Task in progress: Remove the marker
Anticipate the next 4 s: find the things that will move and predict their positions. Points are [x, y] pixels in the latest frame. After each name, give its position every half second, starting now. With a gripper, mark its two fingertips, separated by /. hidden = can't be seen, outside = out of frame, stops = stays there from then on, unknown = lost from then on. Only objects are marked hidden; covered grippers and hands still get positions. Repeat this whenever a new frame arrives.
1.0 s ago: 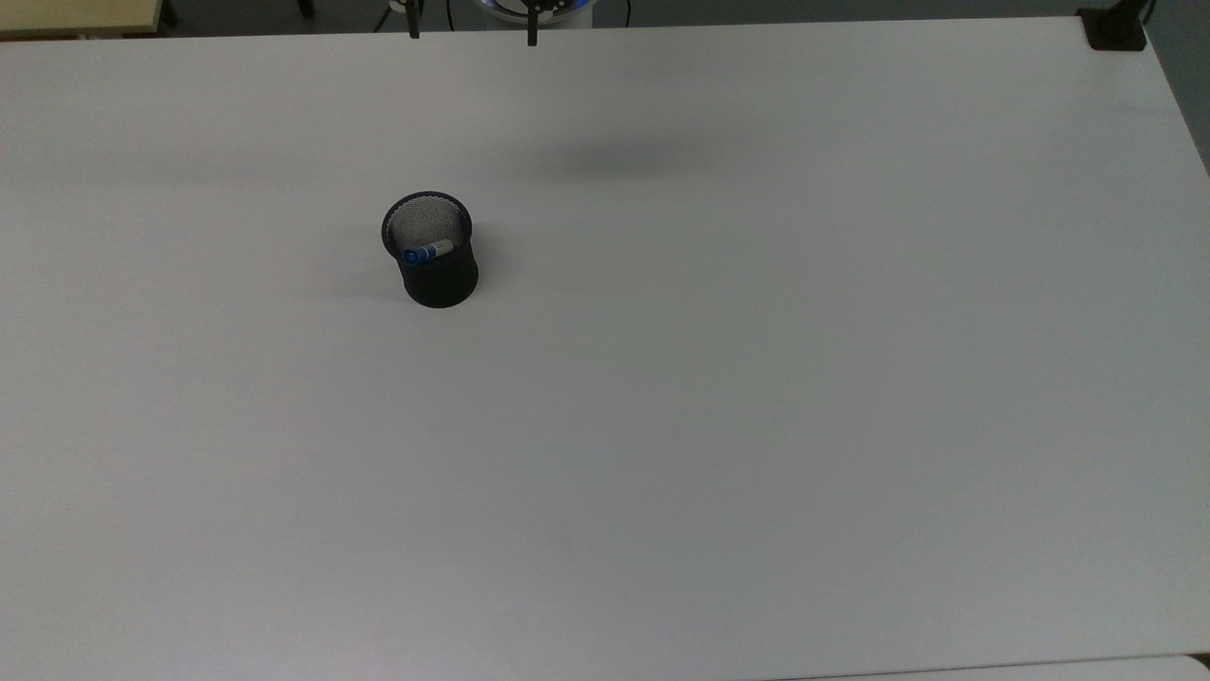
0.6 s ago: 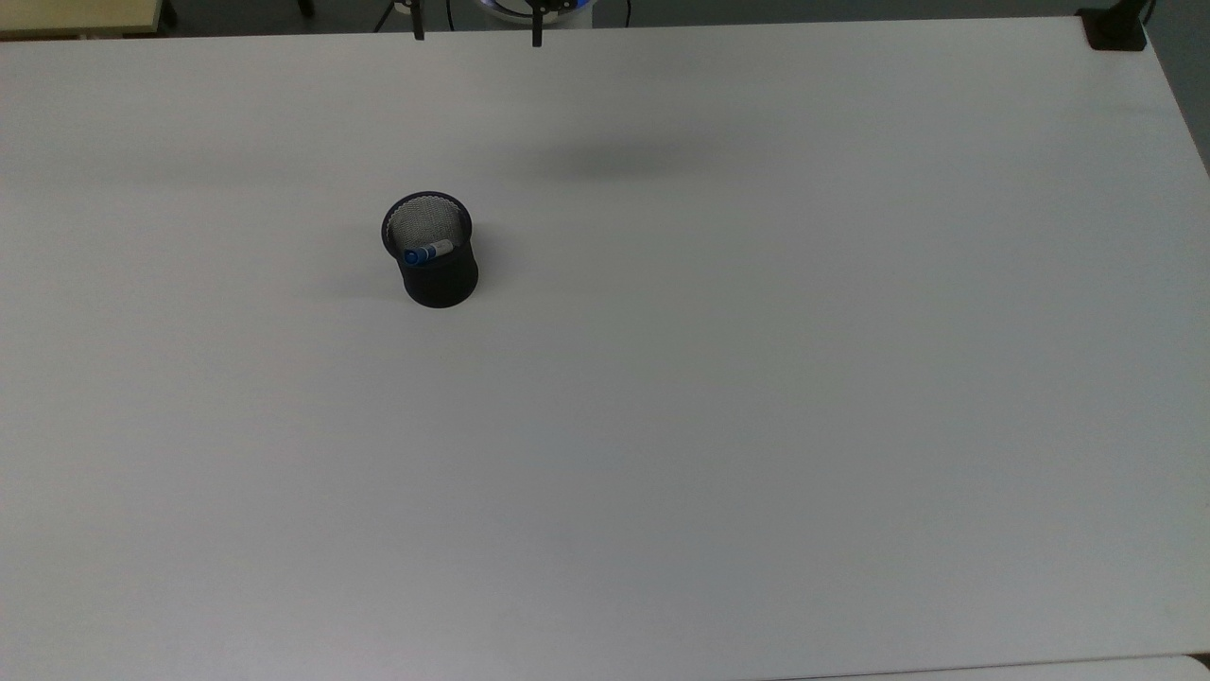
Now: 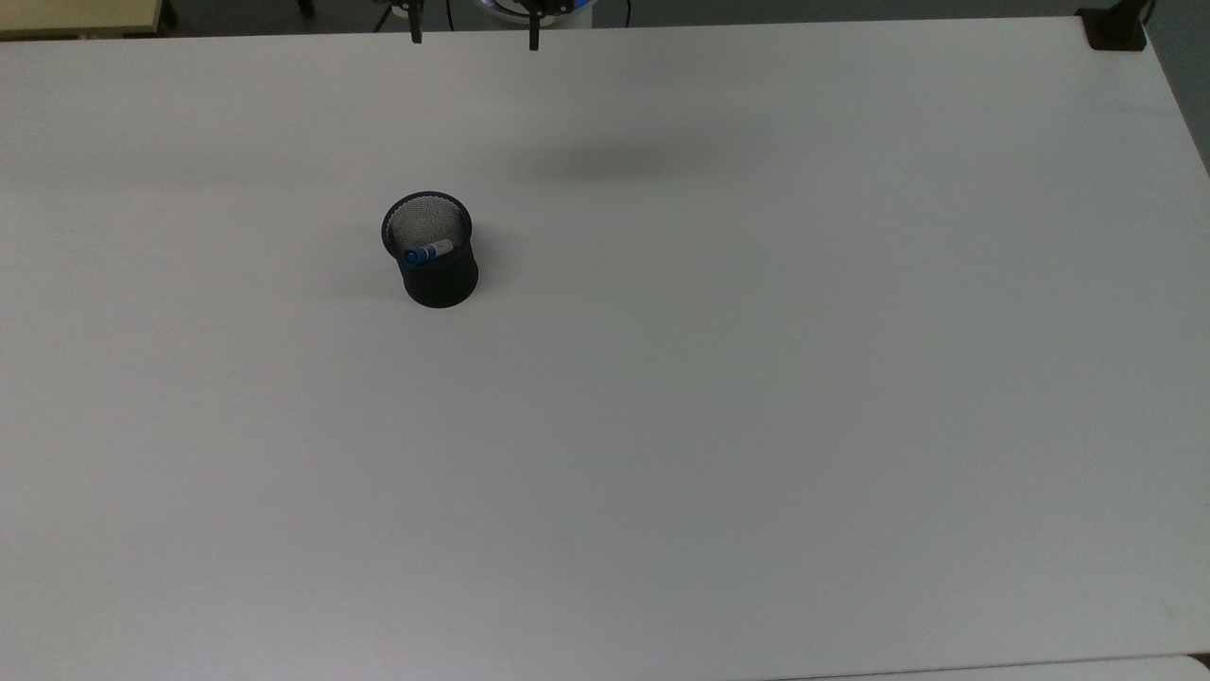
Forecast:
blue-capped marker: [433, 252] [433, 252] [433, 252] [423, 252] [399, 229] [395, 179] [513, 161] [590, 226] [599, 273]
gripper: [422, 36]/[527, 42] [366, 103]/[467, 112] [357, 210]/[449, 215] [391, 263]/[428, 264] [400, 264]/[417, 265] [364, 176]/[382, 177] [508, 176]/[526, 177] [583, 246]/[602, 247] [585, 282]/[633, 282]

